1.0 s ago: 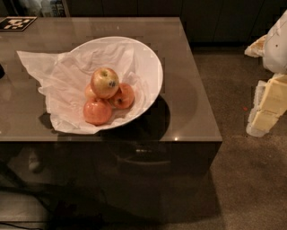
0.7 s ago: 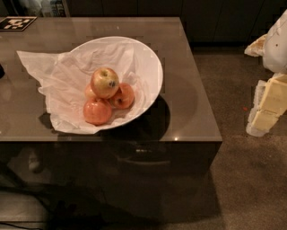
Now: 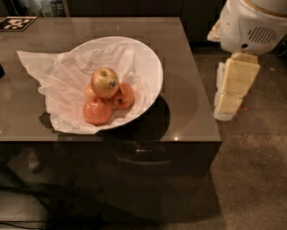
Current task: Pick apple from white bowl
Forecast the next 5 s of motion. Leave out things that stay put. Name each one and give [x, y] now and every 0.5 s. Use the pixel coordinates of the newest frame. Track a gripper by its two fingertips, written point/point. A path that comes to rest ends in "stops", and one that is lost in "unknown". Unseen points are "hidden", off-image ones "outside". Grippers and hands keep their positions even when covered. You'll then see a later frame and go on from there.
robot gripper: [222, 117]/[209, 38] [193, 104]/[179, 27] [178, 99]/[164, 26] [148, 97]/[134, 35] [140, 95]/[124, 37] [133, 98]/[119, 41] [128, 105]/[117, 51] [128, 110]/[118, 60] [126, 110]/[117, 59] [121, 107]/[114, 56] [120, 107]/[113, 57]

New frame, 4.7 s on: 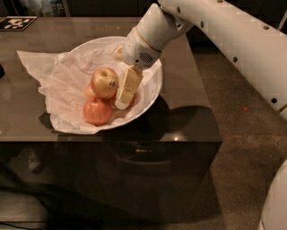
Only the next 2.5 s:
robot gripper: [121, 107]/[113, 56] [120, 108]/[113, 58] [115, 108]/[109, 60] [110, 108]/[104, 63] [104, 103]/[102, 69] [103, 100]/[102, 70]

